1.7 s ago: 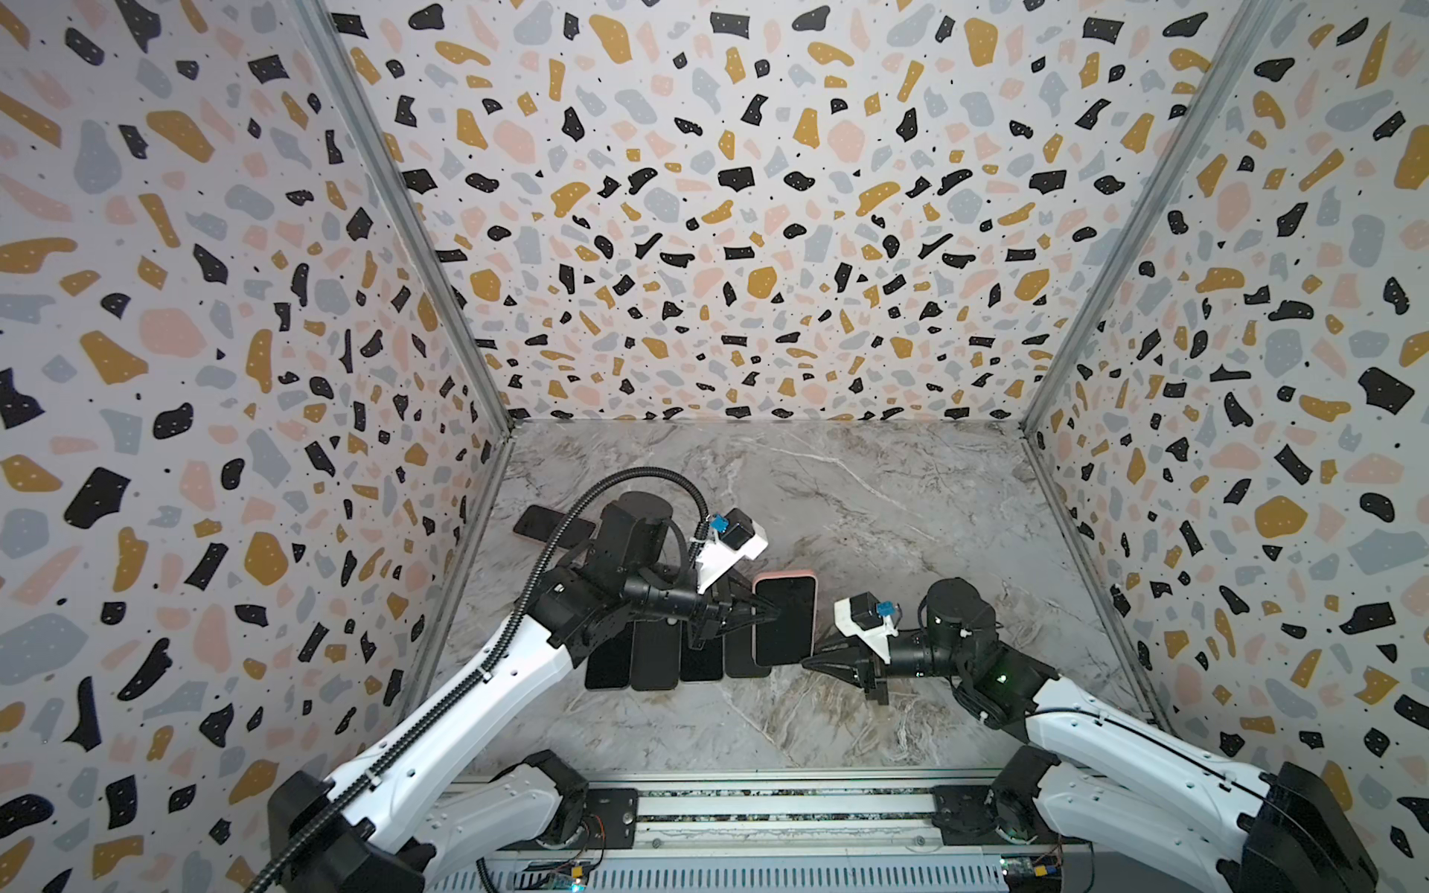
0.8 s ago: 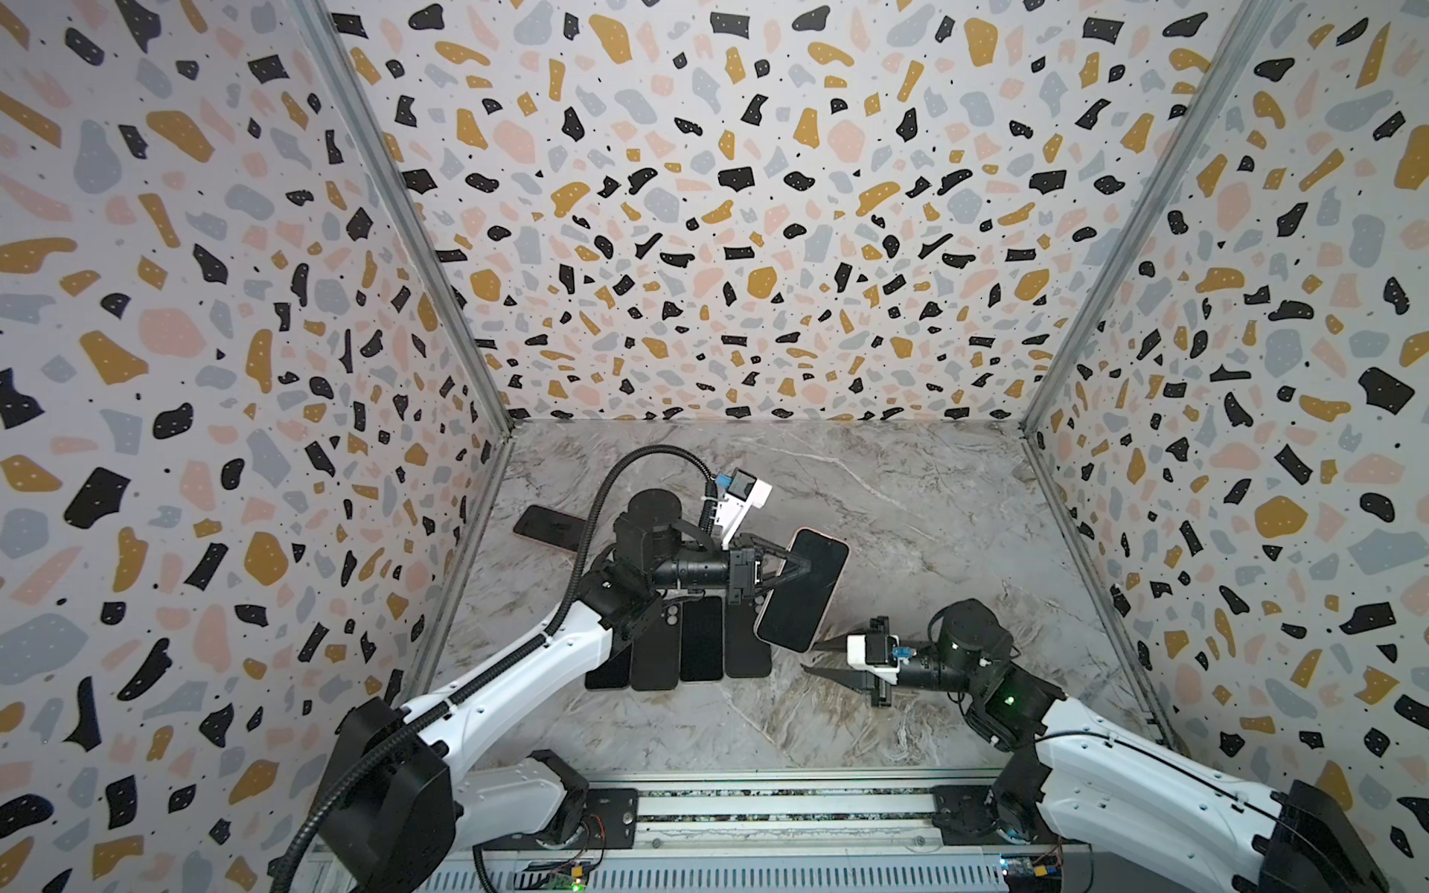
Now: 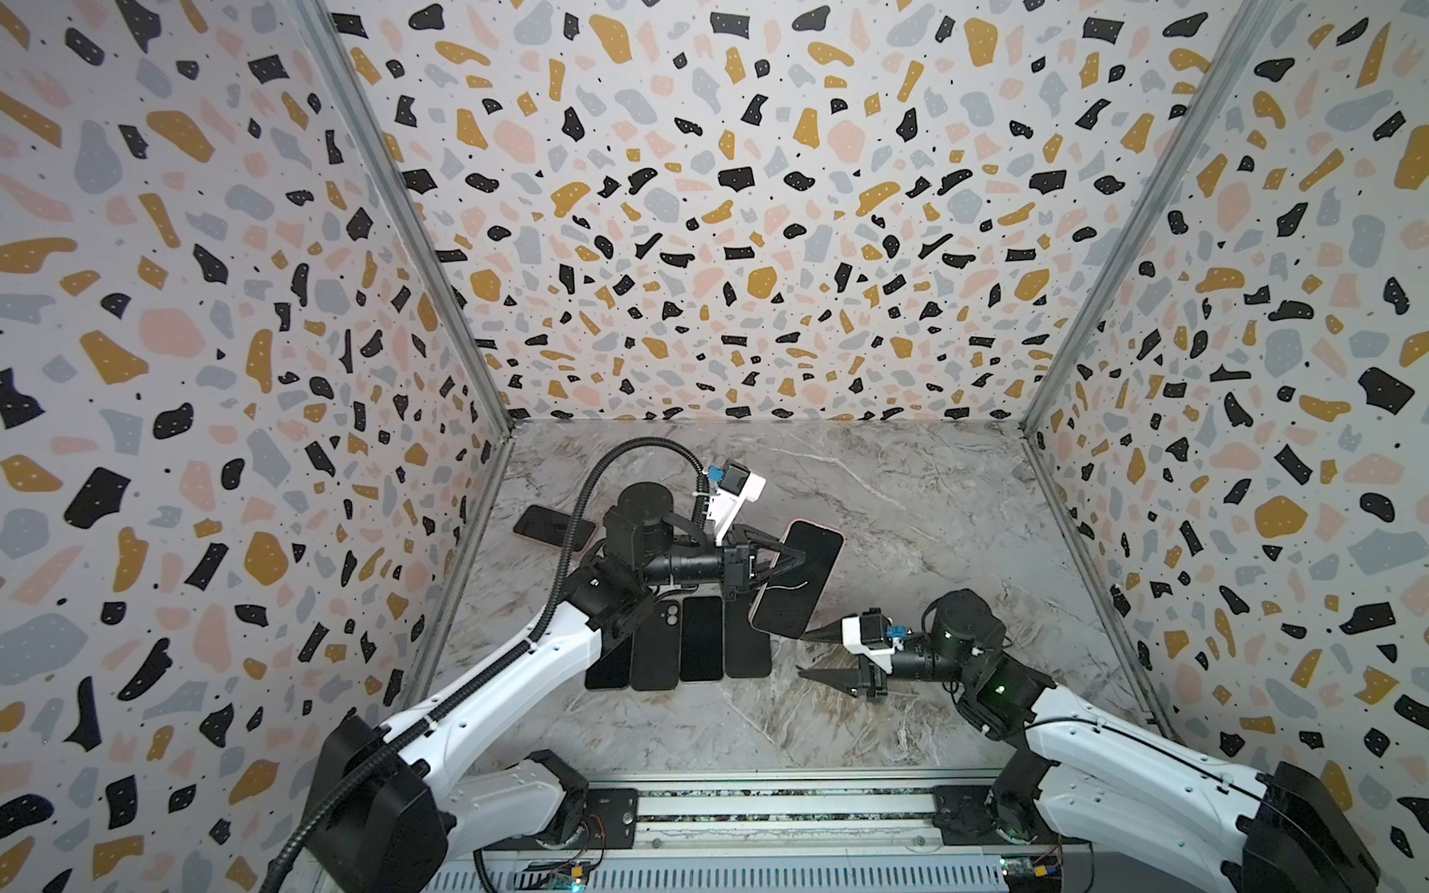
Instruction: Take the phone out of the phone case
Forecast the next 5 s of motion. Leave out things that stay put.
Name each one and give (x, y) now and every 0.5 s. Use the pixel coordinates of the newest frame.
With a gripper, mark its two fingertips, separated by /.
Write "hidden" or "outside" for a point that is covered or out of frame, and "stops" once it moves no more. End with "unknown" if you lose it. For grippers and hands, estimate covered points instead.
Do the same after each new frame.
black phone: (795, 580) (795, 571) (797, 561) (802, 555) (809, 557) (813, 559) (817, 562) (822, 570) (827, 587) (833, 605) (836, 614)
pink phone case: (795, 580) (795, 571) (797, 561) (802, 555) (809, 557) (813, 559) (817, 562) (822, 570) (827, 587) (833, 605) (836, 614)
robot's left gripper: (802, 556)/(803, 558) (803, 560)/(805, 562) (792, 541)/(793, 541) (795, 529)/(796, 528) (799, 532)/(799, 531) (805, 535)/(806, 535) (810, 536)/(811, 536) (824, 553)/(825, 553) (828, 561)/(830, 561) (829, 590)/(837, 587) (808, 585)/(832, 580)
robot's right gripper: (800, 670)/(800, 638) (807, 652)/(808, 621) (822, 643)/(824, 620) (822, 634)/(822, 622) (825, 629)/(823, 616) (829, 622)/(828, 610) (834, 622)/(833, 612) (839, 613)/(838, 606) (847, 623)/(847, 622) (852, 641)/(852, 641) (853, 648)/(854, 648)

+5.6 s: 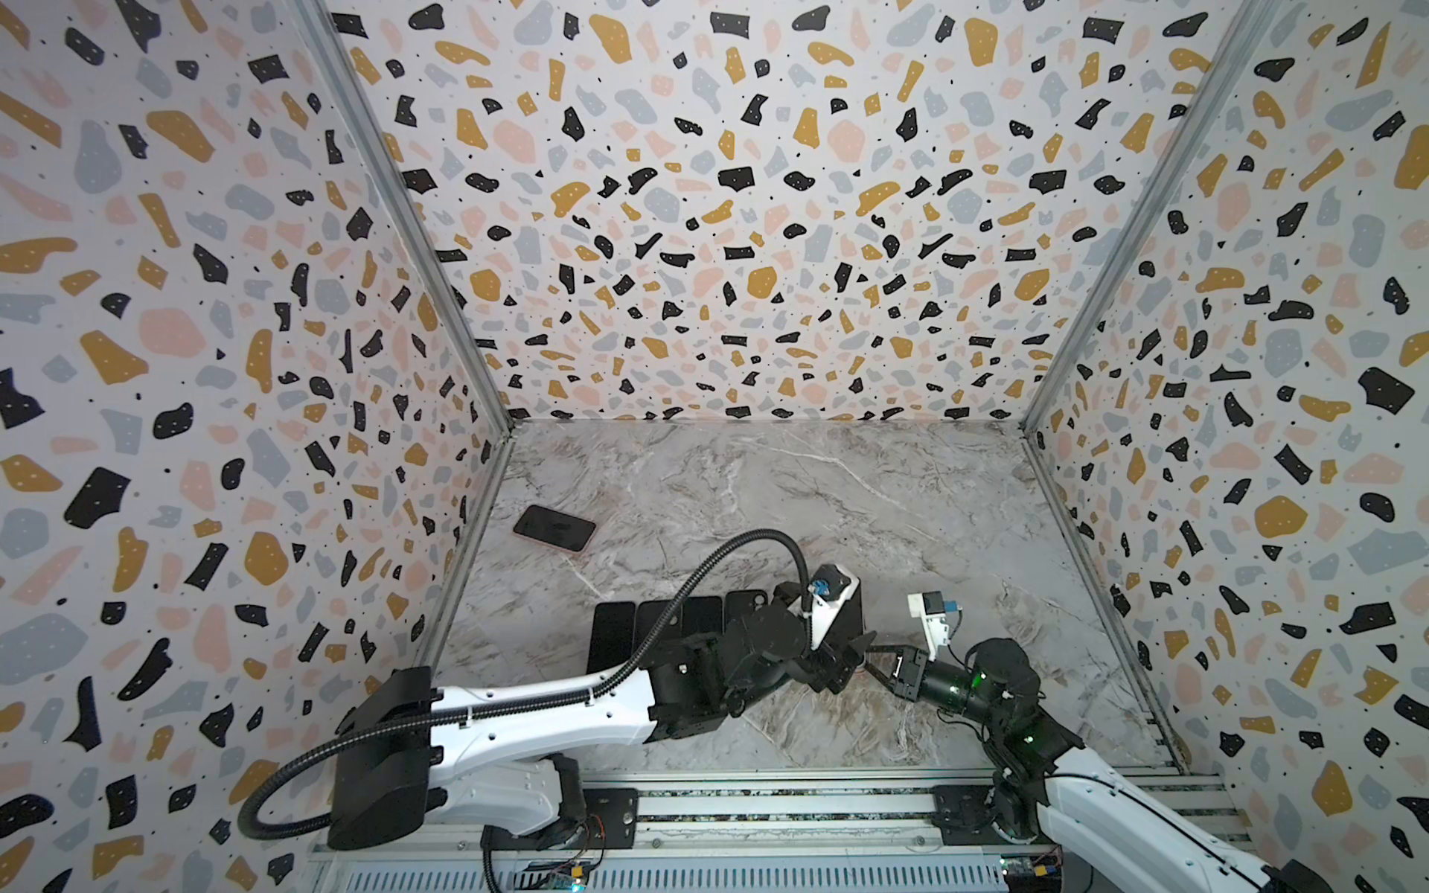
black phone: (837, 618) (837, 623) (841, 619) (842, 624) (840, 634) (838, 638) (835, 636) (825, 632) (793, 634) stops
robot's left gripper: (827, 591)/(872, 633) (837, 632)/(865, 681) (845, 628)/(865, 666) (854, 637)/(861, 651) (856, 639)/(858, 642) (851, 640)/(853, 643) (848, 637)/(849, 640) (838, 629)/(840, 632) (808, 633)/(810, 636) stops

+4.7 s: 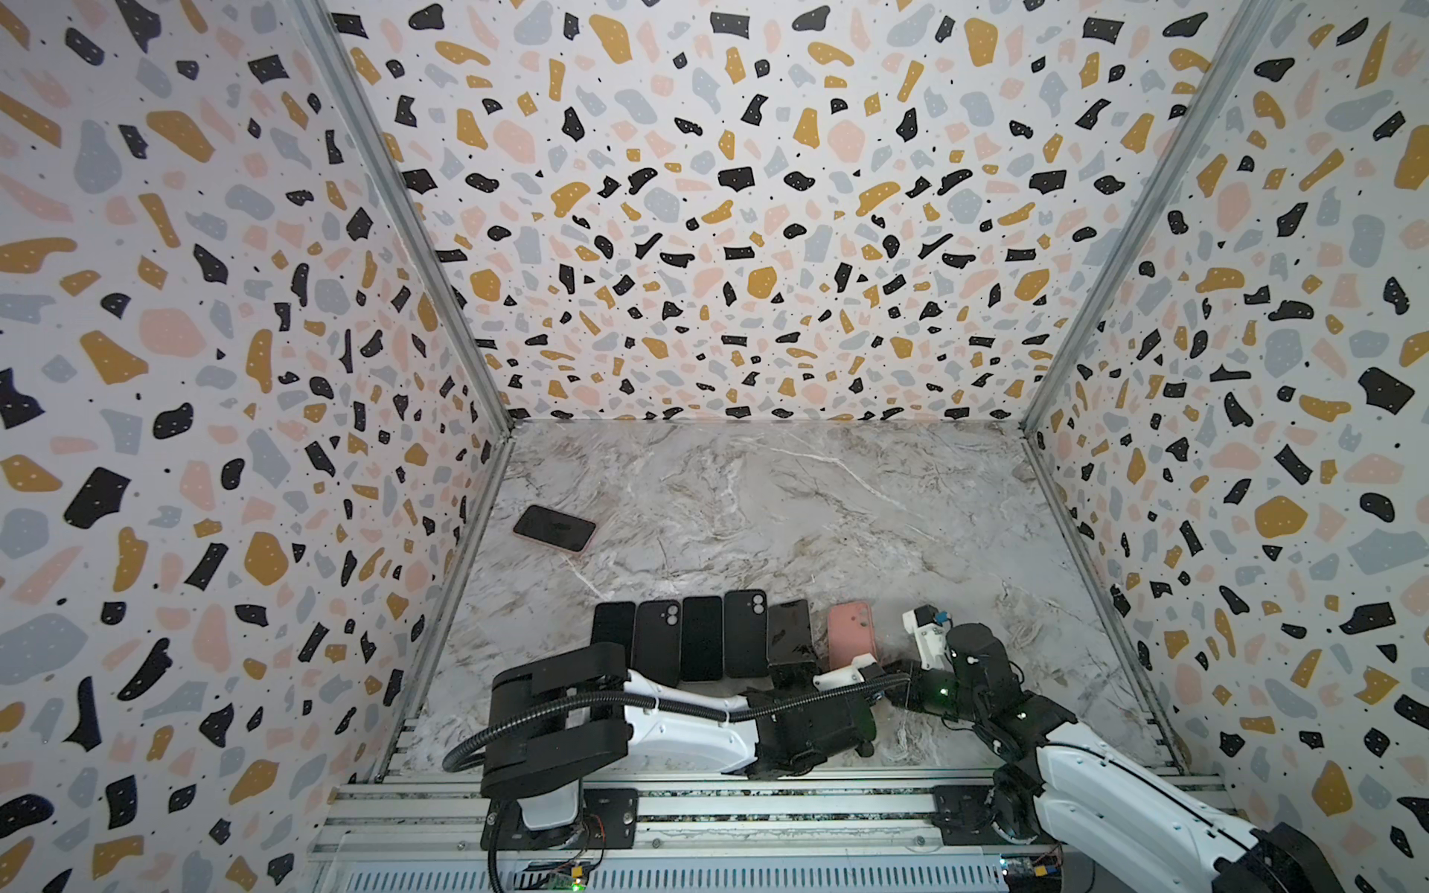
pink phone case: (851, 638) (851, 637) (851, 634) (849, 630) (846, 628) (843, 628) (833, 632) (824, 632) stops
robot's left gripper: (807, 641)/(808, 644) (808, 641)/(810, 648) (808, 640)/(813, 655) (808, 639)/(815, 663) (803, 624)/(819, 672) (785, 595)/(826, 641) (737, 566)/(796, 598) (714, 560)/(777, 584) (683, 556)/(747, 569) (636, 553)/(698, 548) (571, 561)/(627, 535)
robot's right gripper: (867, 676)/(870, 677) (867, 675)/(869, 676) (867, 668)/(870, 668) (866, 662)/(868, 662) (865, 659)/(866, 659) (865, 658)/(867, 658) (852, 658)/(854, 659) (835, 663)/(837, 663) (831, 651)/(833, 652) (823, 652)/(840, 654) (825, 633)/(861, 631)

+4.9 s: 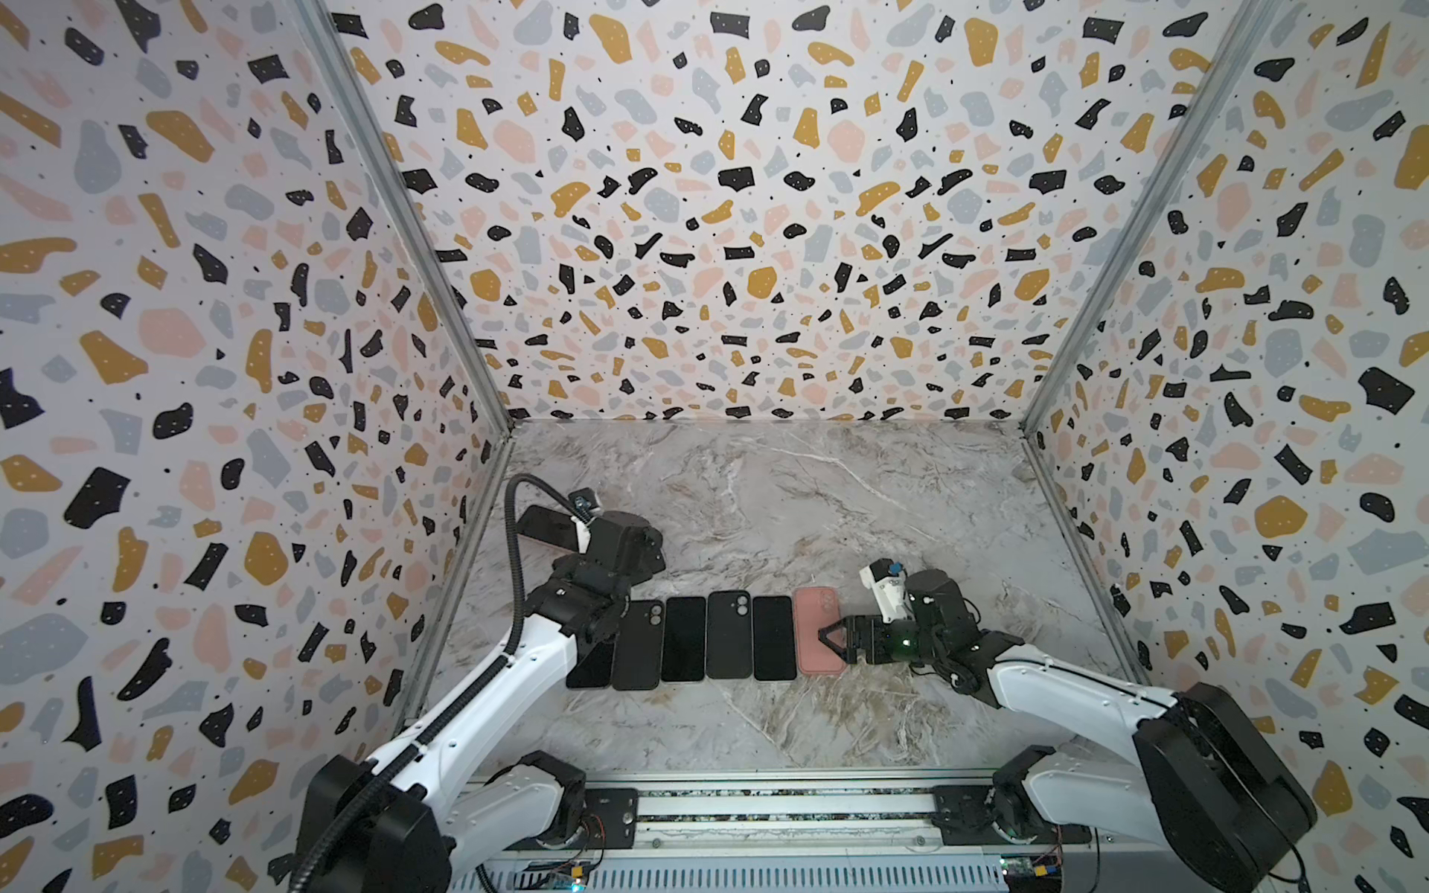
black phone with pink rim: (554, 527) (554, 527) (554, 527) (554, 527) (554, 527) (554, 527) (568, 527) (605, 527) (641, 527) (684, 535) (737, 554)
robot's left gripper: (583, 559)/(640, 536) (556, 559)/(601, 526) (561, 555)/(598, 519) (567, 568)/(601, 531) (566, 560)/(599, 524) (556, 551)/(587, 516) (552, 547)/(575, 518) (560, 548)/(582, 519) (602, 552)/(625, 522) (683, 539)/(710, 513) (729, 562)/(757, 538)
robot's right gripper: (821, 634)/(856, 634) (835, 617)/(872, 609) (829, 621)/(863, 608) (828, 625)/(861, 610) (828, 626)/(861, 610) (828, 632)/(861, 617) (828, 634)/(862, 618) (826, 632)/(859, 618) (804, 607)/(833, 597) (767, 579)/(791, 573) (748, 573)/(770, 573)

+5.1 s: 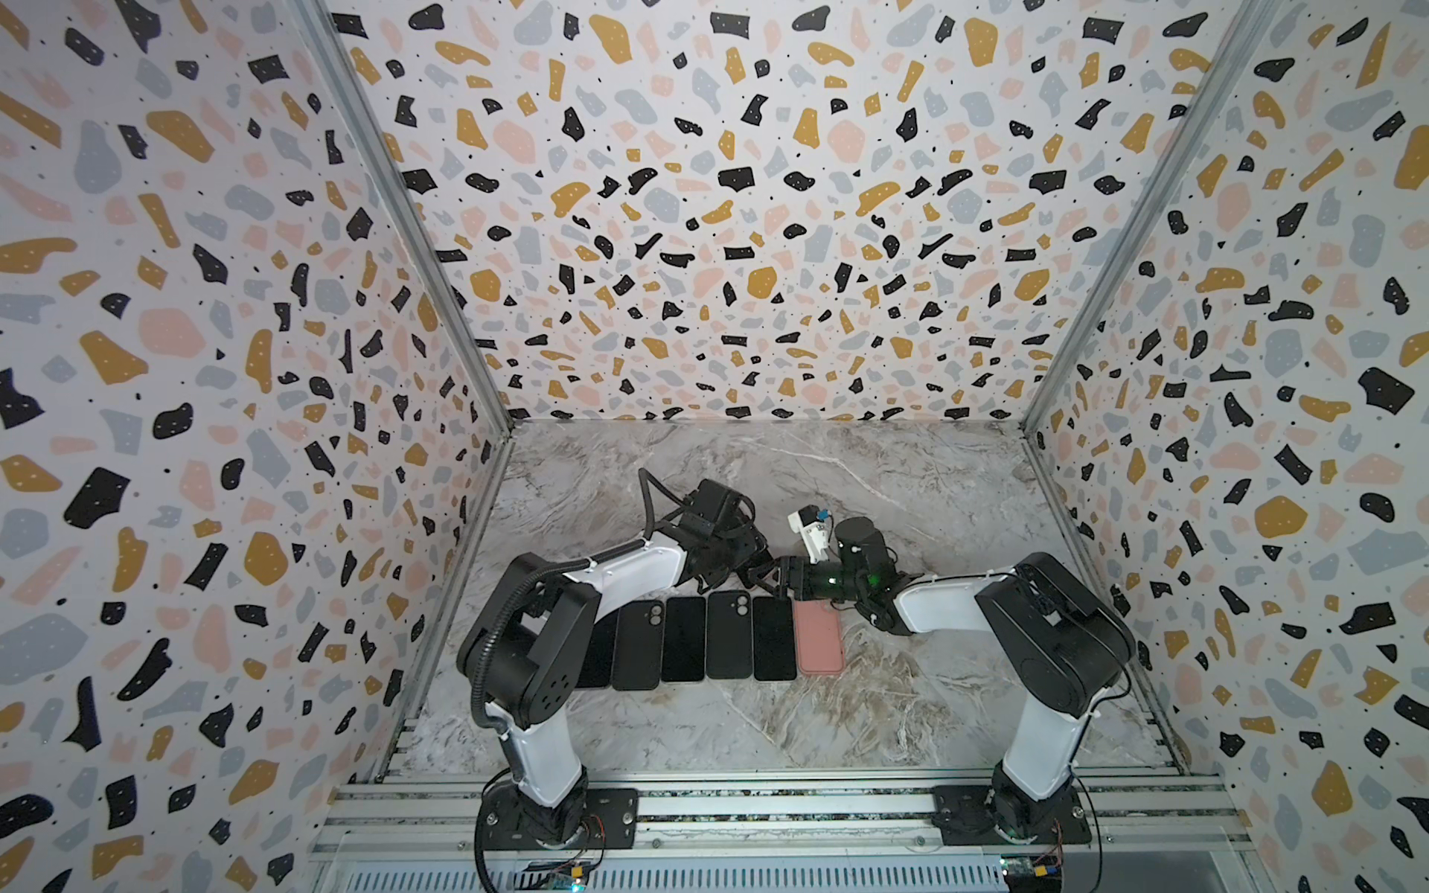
black phone with pink rim: (748, 558) (768, 560) (819, 542) (884, 534) (878, 542) (862, 554) (862, 554) (833, 518) (818, 518) stops
robot's left gripper: (735, 565)/(763, 541) (755, 566)/(786, 544) (771, 552)/(808, 534) (815, 502)/(840, 516) (829, 517)/(849, 536) (848, 531)/(856, 540) (856, 539)/(857, 541) (821, 503)/(823, 505) (798, 505)/(799, 504) stops
robot's right gripper: (749, 575)/(771, 576) (766, 565)/(771, 566) (808, 564)/(810, 564) (882, 556)/(883, 555) (878, 572)/(878, 571) (866, 582)/(866, 580) (863, 582)/(863, 575) (867, 605)/(866, 577) (859, 601)/(855, 574) (852, 587)/(847, 568) (847, 576)/(845, 567)

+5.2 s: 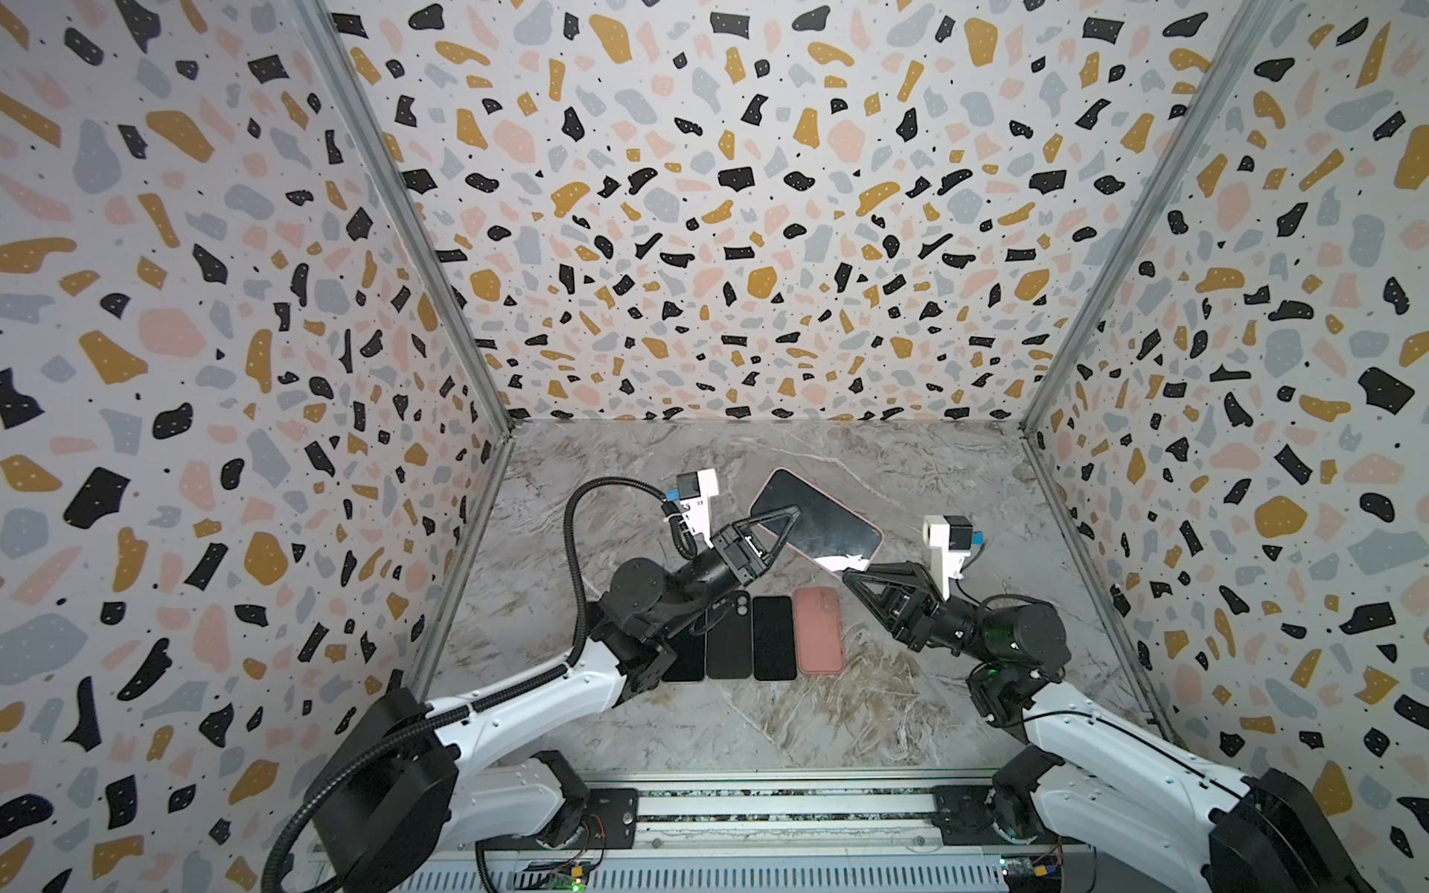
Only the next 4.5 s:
black phone with pink rim: (815, 522) (817, 525) (824, 524) (831, 523) (828, 521) (829, 521) (824, 531) (798, 557) (787, 575) (788, 578)
robot's left gripper: (798, 511)/(798, 511) (800, 515)/(800, 513) (812, 514)/(812, 513) (817, 513)/(817, 511) (813, 514)/(813, 512) (814, 509)/(814, 508) (811, 514)/(813, 514) (798, 535)/(800, 538) (789, 560)/(791, 564) (792, 562)/(794, 565)
robot's right gripper: (846, 574)/(845, 569) (844, 580)/(843, 575) (850, 579)/(851, 572) (854, 578)/(857, 568) (847, 577)/(852, 566) (852, 567)/(859, 555) (861, 593)/(884, 564) (842, 622)/(858, 587) (819, 634)/(827, 600) (808, 634)/(810, 605)

